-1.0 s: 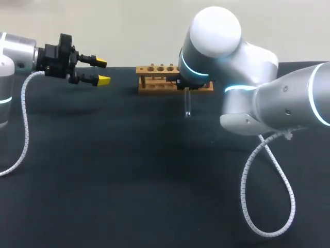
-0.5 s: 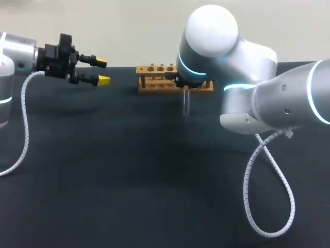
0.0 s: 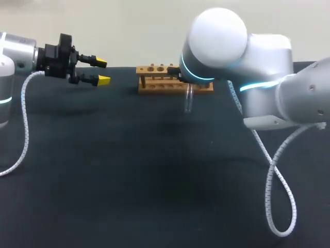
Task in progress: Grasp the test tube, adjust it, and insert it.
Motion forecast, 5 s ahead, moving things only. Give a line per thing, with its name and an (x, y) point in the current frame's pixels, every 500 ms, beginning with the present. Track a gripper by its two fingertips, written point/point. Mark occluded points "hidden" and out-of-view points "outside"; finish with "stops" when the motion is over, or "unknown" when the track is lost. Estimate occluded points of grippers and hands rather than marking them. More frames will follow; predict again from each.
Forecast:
clear glass test tube: (190, 88) (193, 84) (193, 82) hidden (196, 37) (194, 35) (195, 35) (196, 36) (196, 38) (195, 42) (194, 49)
robot's right gripper: (187, 76)/(194, 77) (190, 71)/(197, 71) (191, 71)/(198, 72) (189, 54)/(197, 55) (190, 39)/(198, 40) (189, 31)/(197, 32) (190, 29)/(197, 30) (193, 30)/(200, 31) (192, 31)/(198, 32) (191, 35)/(198, 36) (190, 42)/(196, 43)

